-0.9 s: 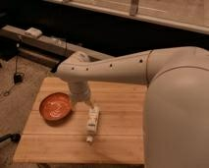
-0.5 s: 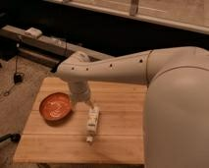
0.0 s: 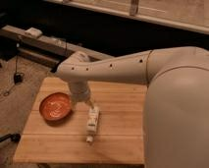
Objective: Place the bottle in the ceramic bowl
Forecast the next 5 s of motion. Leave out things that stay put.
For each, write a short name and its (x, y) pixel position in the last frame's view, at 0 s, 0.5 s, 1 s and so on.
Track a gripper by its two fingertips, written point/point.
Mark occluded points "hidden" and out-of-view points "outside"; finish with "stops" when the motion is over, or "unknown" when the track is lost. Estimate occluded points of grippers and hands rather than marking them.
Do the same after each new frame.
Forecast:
robot's right gripper: (74, 111)/(94, 109) (74, 111)/(94, 109) (74, 111)/(94, 109) (74, 111)/(94, 109) (74, 111)/(94, 109) (79, 112)/(98, 110) (83, 114)/(101, 113) (83, 116)/(100, 115) (84, 118)/(101, 117) (87, 120)/(98, 119) (93, 119)/(94, 119)

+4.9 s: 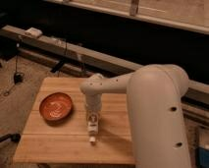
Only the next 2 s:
white plastic bottle: (93, 124) (89, 113) (75, 107) (62, 103) (60, 103)
robot's right gripper: (92, 120)/(94, 120) (88, 111)/(90, 110) (72, 103)/(73, 102) (56, 104)/(63, 100) (49, 108)/(66, 96)

